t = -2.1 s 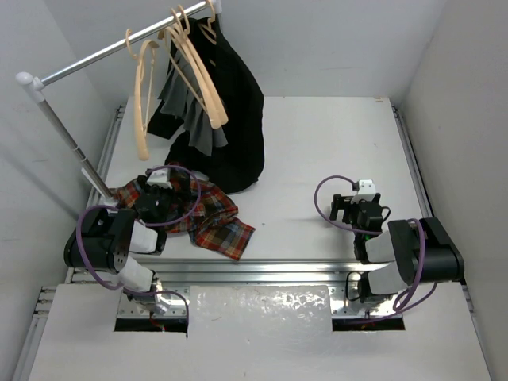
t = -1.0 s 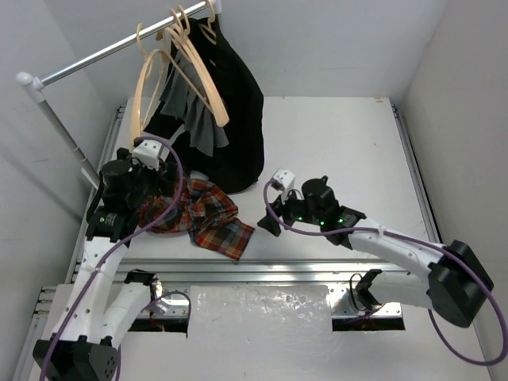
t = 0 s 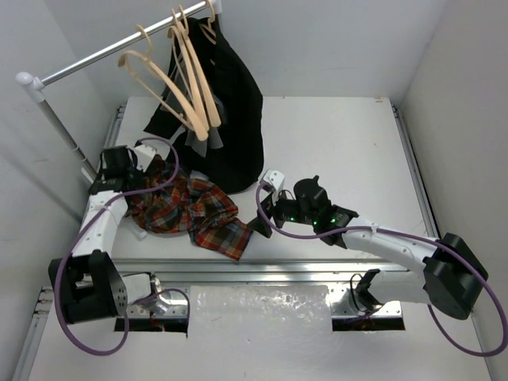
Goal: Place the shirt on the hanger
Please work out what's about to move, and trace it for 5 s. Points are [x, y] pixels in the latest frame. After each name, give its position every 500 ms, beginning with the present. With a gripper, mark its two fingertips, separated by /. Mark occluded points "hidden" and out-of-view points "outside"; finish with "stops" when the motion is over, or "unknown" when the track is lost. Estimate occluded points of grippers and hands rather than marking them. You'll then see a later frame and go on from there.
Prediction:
red plaid shirt: [187, 207] [178, 204] [187, 220] [187, 225] [185, 226] [184, 227] [189, 225] [211, 224] [237, 235] [235, 245] [235, 241]
robot's left gripper: [123, 183]/[123, 183] [147, 135]/[147, 135] [166, 151]/[166, 151] [151, 146]/[151, 146] [142, 179]/[142, 179] [138, 183]/[138, 183] [136, 176]/[136, 176] [144, 158]/[152, 160] [143, 141]/[157, 146] [171, 183]/[182, 192] [182, 186]/[198, 206]
robot's right gripper: [247, 224]/[257, 208] [239, 191]/[251, 175] [221, 188]/[231, 172] [227, 234]/[240, 222] [220, 257]/[220, 233] [198, 240]/[195, 215] [198, 217]/[198, 217] [222, 171]/[222, 171] [190, 172]/[190, 172] [218, 207]/[218, 207] [212, 184]/[212, 184]

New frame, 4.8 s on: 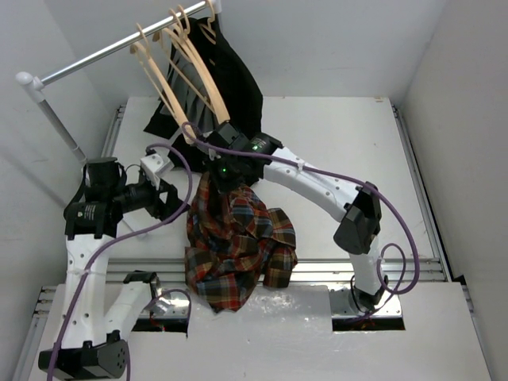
red plaid shirt: [235, 243] [236, 239] [233, 235] [212, 217] [200, 183] [204, 221] [206, 233] [207, 231] stops
robot's left gripper: [175, 190]/[190, 206] [193, 188]/[211, 205] [204, 194]/[204, 194] [168, 151]/[168, 151] [166, 116]/[166, 116] [185, 190]/[185, 190] [169, 160]/[177, 166] [184, 193]/[191, 198] [198, 202]/[205, 210] [182, 181]/[182, 181] [177, 183]/[177, 183]
robot's right gripper: [216, 195]/[216, 195] [209, 175]/[209, 175] [214, 176]/[214, 176] [227, 187]/[227, 187] [243, 160]/[243, 160] [230, 218]/[230, 218] [220, 211]/[220, 211] [218, 195]/[218, 195] [217, 193]/[217, 193] [232, 198]/[245, 192] [200, 115]/[210, 93]

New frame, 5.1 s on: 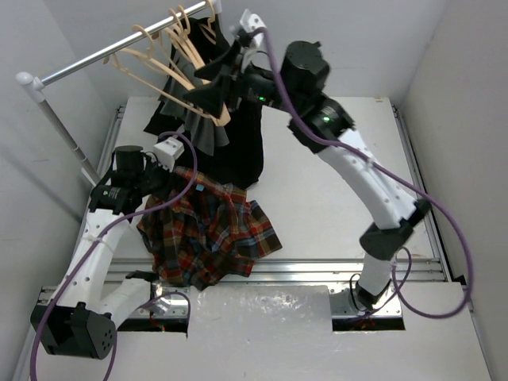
beige clothes hanger: [161, 80] [161, 82] [160, 80] [160, 81] [158, 80] [155, 76] [157, 74] [166, 79] [181, 100] [234, 138] [269, 197]
robot's right gripper: [183, 93]/[194, 74] [163, 98]/[174, 86] [163, 86]/[176, 73] [166, 86]/[180, 73] [167, 96]/[177, 86] [169, 108]/[177, 101] [173, 106]/[176, 103] [178, 99]/[181, 96] [198, 119]/[201, 116] [263, 166]/[266, 162] [302, 220]/[304, 216]

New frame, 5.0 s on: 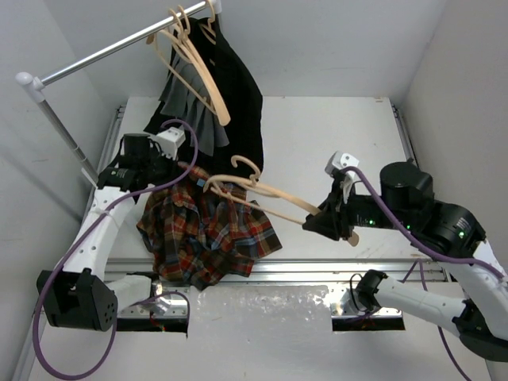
red plaid shirt: [203, 228] [203, 229] [200, 219] [187, 190] [189, 231] stops
beige clothes hanger: [270, 199] [256, 202] [232, 206] [217, 174] [217, 208] [216, 208] [217, 211] [220, 208] [228, 198] [226, 196] [225, 196]
robot's left gripper: [179, 177]/[179, 177] [182, 186]/[182, 186] [190, 162]/[190, 162] [196, 122]/[196, 122] [194, 164]/[205, 186] [174, 166]/[189, 180] [179, 186]/[193, 196] [198, 196]/[198, 196] [192, 198]/[192, 198] [191, 209]/[195, 221] [185, 176]/[199, 200]
robot's right gripper: [302, 223]/[303, 219] [278, 221]/[279, 217] [256, 220]/[257, 216] [245, 192]/[245, 187] [251, 225]/[252, 221] [243, 224]/[244, 221] [245, 227]/[245, 224] [245, 227]/[246, 224] [257, 217]/[258, 215] stops

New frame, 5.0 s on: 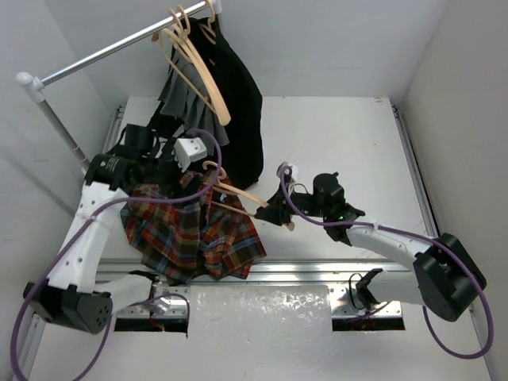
beige clothes hanger: [225, 196] [224, 195] [224, 195] [217, 183] [214, 184] [214, 184] [215, 189] [214, 193] [211, 191] [211, 186] [213, 171]
robot's left gripper: [184, 174]/[199, 199] [176, 220]/[188, 245] [170, 212]/[170, 212] [135, 194]/[135, 194] [119, 186]/[139, 215] [166, 179]/[178, 207] [179, 174]/[188, 201] [188, 179]/[191, 196] [195, 188]/[196, 191] [196, 188]/[197, 191] [191, 178]/[193, 180]
robot's right gripper: [255, 214]/[256, 211] [255, 213]/[256, 210] [255, 213]/[256, 210] [249, 204]/[250, 200] [246, 205]/[247, 202] [247, 205]/[248, 202] [248, 209]/[248, 206] [247, 211]/[248, 207] [245, 202]/[245, 198] [235, 192]/[244, 169] [270, 174]/[283, 170]

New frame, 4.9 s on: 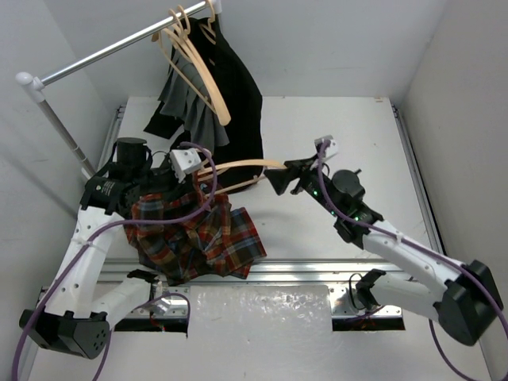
red plaid shirt: [191, 228] [190, 225] [190, 224] [195, 220] [206, 221] [211, 221] [213, 219] [215, 216] [221, 206] [231, 205] [233, 212]
beige clothes hanger: [214, 175] [208, 158] [209, 156] [218, 162] [219, 182] [222, 183] [224, 180] [223, 174] [227, 162] [232, 163] [229, 171]
robot's left gripper: [194, 183]/[195, 186] [189, 168]/[191, 170] [189, 167]/[191, 169] [195, 175]/[196, 177] [195, 195]/[196, 198] [192, 184]/[193, 187] [190, 188]/[191, 191] [193, 188]/[194, 190] [205, 175]/[206, 177] [214, 170]/[214, 173] [212, 178]/[213, 181]
robot's right gripper: [265, 171]/[282, 163] [248, 198]/[261, 194] [214, 217]/[222, 215] [263, 189]/[263, 189] [286, 176]/[286, 176] [292, 179]/[292, 179] [275, 185]/[275, 185] [230, 203]/[230, 203] [257, 177]/[270, 150] [289, 167]/[303, 139] [263, 178]/[265, 163]

